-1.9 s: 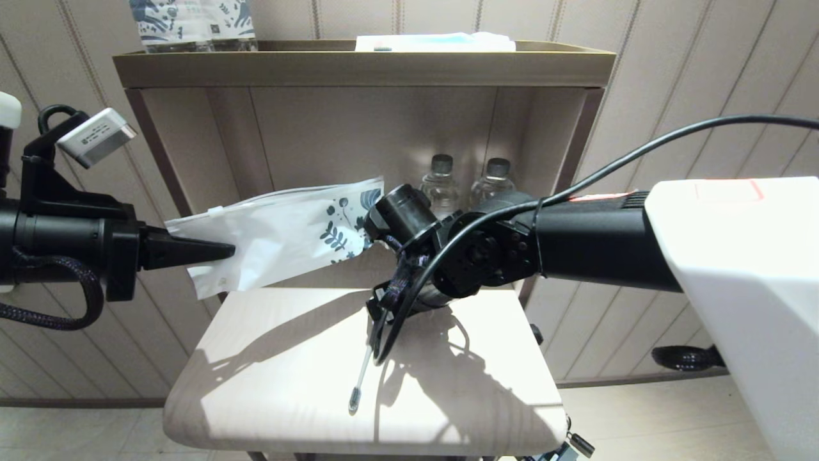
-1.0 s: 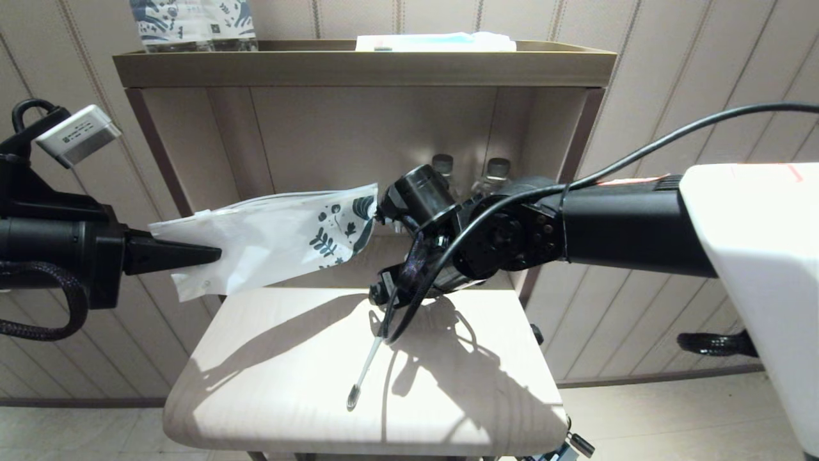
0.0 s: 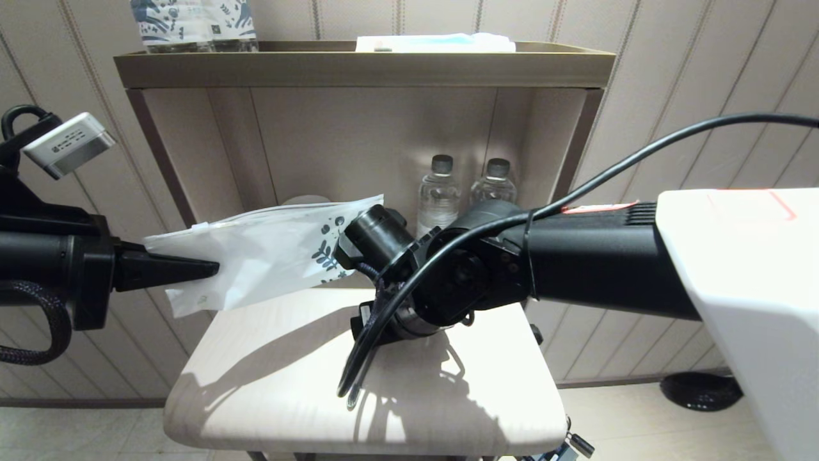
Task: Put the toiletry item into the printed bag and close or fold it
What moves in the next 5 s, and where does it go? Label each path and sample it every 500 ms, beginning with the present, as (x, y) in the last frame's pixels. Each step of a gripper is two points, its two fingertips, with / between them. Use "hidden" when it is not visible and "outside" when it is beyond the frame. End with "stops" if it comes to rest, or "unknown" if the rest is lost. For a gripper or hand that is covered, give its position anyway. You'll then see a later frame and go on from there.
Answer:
white printed zip bag: (266, 252) (263, 255) (261, 264) (264, 271) (266, 277) stops
dark toothbrush: (367, 351) (374, 352) (393, 353) (408, 352) (416, 351) (415, 350) (417, 350) (417, 350) (418, 350) (423, 349) (440, 348)
robot's left gripper: (214, 269)/(215, 270) (209, 275)/(210, 276) (205, 283)/(205, 284) (207, 291)/(207, 292) (212, 293)/(212, 294) stops
robot's right gripper: (362, 333)/(428, 317) (379, 341)/(446, 322) (395, 345)/(463, 325) (406, 337)/(475, 321) (399, 328)/(467, 312) (397, 330)/(464, 315) (412, 331)/(454, 321) (403, 331)/(459, 318) (401, 334)/(462, 319) (421, 333)/(445, 327) (433, 326)/(436, 326)

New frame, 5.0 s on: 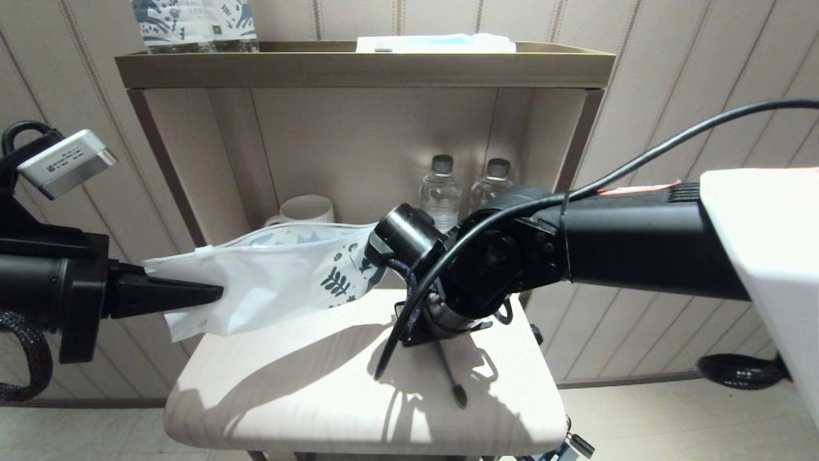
white printed zip bag: (271, 275) (307, 297) (345, 333) (365, 347) (377, 350) (387, 354) (388, 356) (390, 357) (390, 357) (390, 353) (392, 349)
dark toothbrush: (440, 348) (493, 308) (561, 309) (560, 327) (515, 343) (476, 357) (463, 363) (450, 369) (445, 373) (451, 374) (456, 371)
robot's left gripper: (218, 293)/(218, 294) (246, 301)/(247, 302) (267, 334)/(267, 336) (303, 333)/(303, 335) (319, 326)/(319, 328) (318, 340)/(318, 342) (323, 341)/(323, 343) (327, 342)/(327, 344) (331, 344)/(331, 346) (342, 349)/(342, 351) (343, 352)/(343, 354)
robot's right gripper: (433, 326)/(436, 326) (481, 268)/(484, 268) (531, 282)/(534, 279) (502, 306)/(503, 302) (457, 339)/(457, 334) (446, 353)/(447, 348) (427, 359)/(428, 355) (413, 358)/(415, 354) (414, 369)/(415, 365) (423, 367)/(424, 363) (422, 361)/(423, 357)

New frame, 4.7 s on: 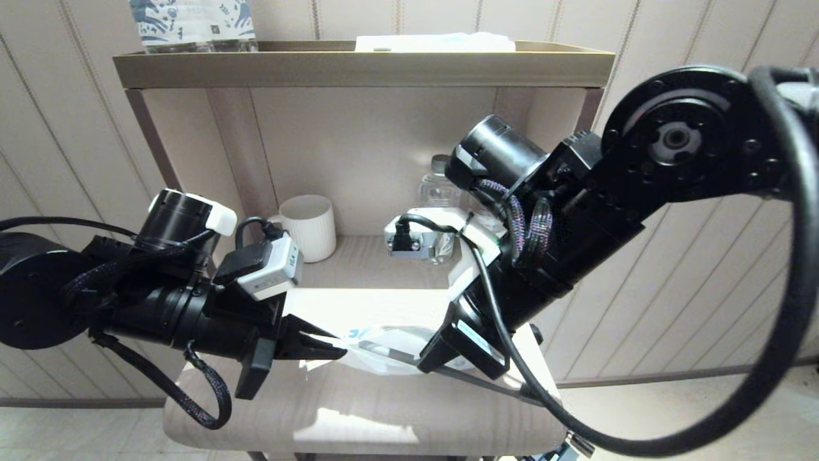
white printed zip bag: (392, 351) (392, 348) (392, 342) (395, 351) (399, 364) (402, 367) (403, 365) (407, 361) (413, 354) (405, 349) (401, 351)
dark toothbrush: (452, 373) (458, 370) (457, 364) (458, 367) (461, 369) (461, 365) (457, 360) (453, 351) (450, 340) (436, 340) (419, 336)
robot's right gripper: (422, 364)/(423, 361) (424, 360)/(425, 357) (412, 344)/(413, 341) (417, 353)/(419, 350) (437, 364)/(438, 361) (432, 360)/(433, 356) (427, 356)/(428, 352) (424, 354)/(425, 350) (412, 368)/(421, 330) (407, 373)/(421, 312) (417, 375)/(431, 300)

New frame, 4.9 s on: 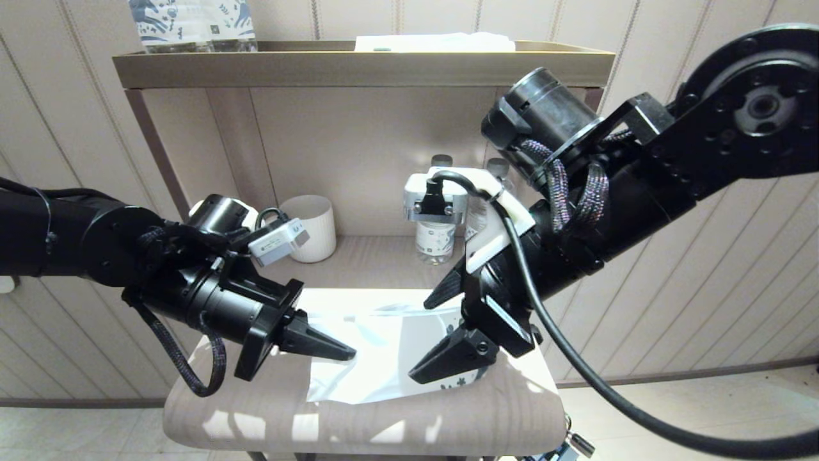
white printed zip bag: (401, 351) (401, 350) (398, 347) (393, 346) (381, 342) (377, 342) stops
dark toothbrush: (420, 337) (417, 336) (415, 333) (409, 328) (398, 319) (394, 318) stops
robot's left gripper: (351, 354)/(351, 355) (351, 352)/(350, 353) (350, 351)/(349, 352) (347, 348)/(347, 349) (337, 346)/(336, 348) stops
robot's right gripper: (414, 375)/(428, 303) (433, 359)/(447, 284) (511, 365)/(516, 299) (538, 366)/(540, 306) (528, 355)/(532, 305) (522, 348)/(526, 321) (522, 346)/(525, 321) (522, 351)/(526, 321) (518, 339)/(521, 323) (496, 339)/(504, 307) (493, 350)/(503, 311)

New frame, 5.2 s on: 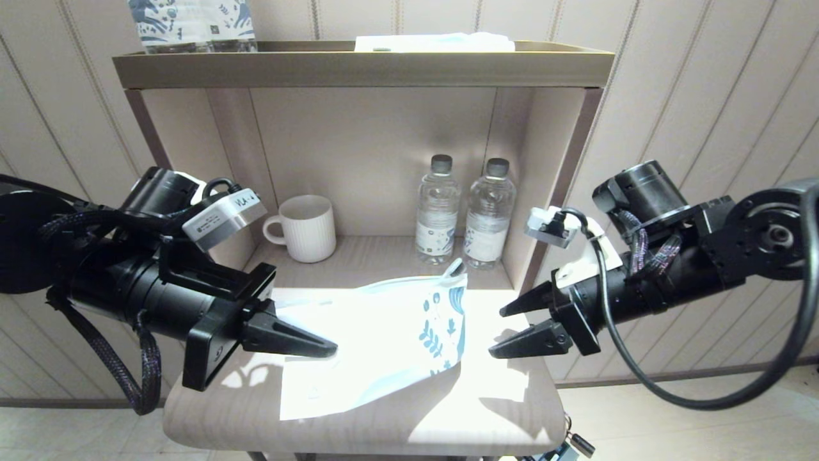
white printed zip bag: (372, 343) (372, 343) (374, 344) (376, 355) (392, 356) (422, 348) (430, 338) (422, 326) stops
dark toothbrush: (389, 319) (389, 319) (390, 320) (397, 329) (409, 333) (431, 334) (436, 327) (426, 319) (419, 311) stops
robot's left gripper: (332, 348)/(331, 349) (332, 348)/(332, 350) (332, 349)/(332, 351) (333, 362)/(333, 364) (349, 371)/(349, 373) (365, 350)/(365, 351) (365, 333)/(365, 334) (358, 320)/(358, 321) (360, 328)/(361, 330) stops
robot's right gripper: (493, 350)/(503, 312) (491, 325)/(491, 324) (482, 316)/(483, 315) (478, 313)/(478, 312) (473, 313)/(474, 312) (473, 307)/(474, 306) (476, 302)/(477, 301) (495, 271)/(496, 270) (501, 271)/(502, 271) (508, 260)/(508, 259) (503, 265)/(504, 264)

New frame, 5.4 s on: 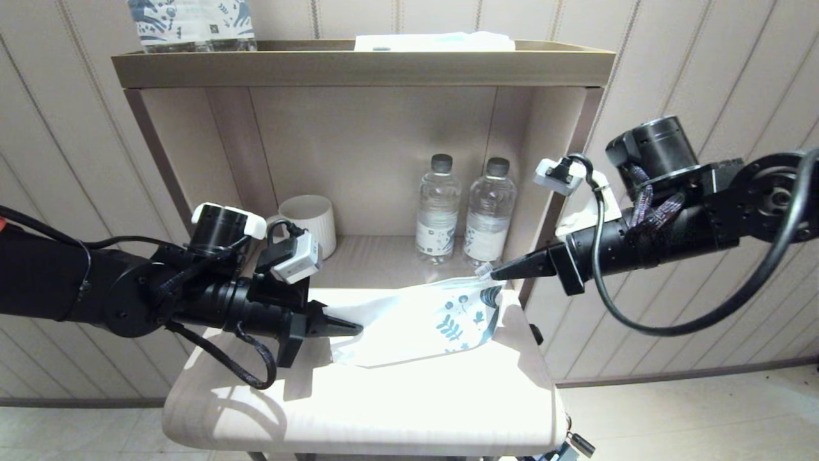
white printed zip bag: (415, 323) (415, 322) (415, 322) (413, 323) (413, 325) (417, 323) (403, 303) (394, 305) (401, 323) (402, 306) (392, 305)
robot's left gripper: (359, 328)/(359, 329) (359, 328)/(359, 329) (359, 329)/(359, 330) (359, 330)/(359, 331) (359, 331)/(359, 332) (360, 331)/(360, 332) (372, 301)/(373, 301) (374, 303)/(374, 304) (355, 331)/(355, 333) (354, 299)/(354, 301) (343, 318)/(343, 319)
robot's right gripper: (495, 273)/(496, 273) (481, 277)/(482, 276) (503, 259)/(503, 258) (494, 264)/(495, 263) (476, 278)/(476, 277) (490, 258)/(491, 258) (510, 236)/(511, 235) (497, 220)/(498, 220) (462, 225)/(464, 224) (441, 222)/(442, 222) (395, 249)/(402, 242)

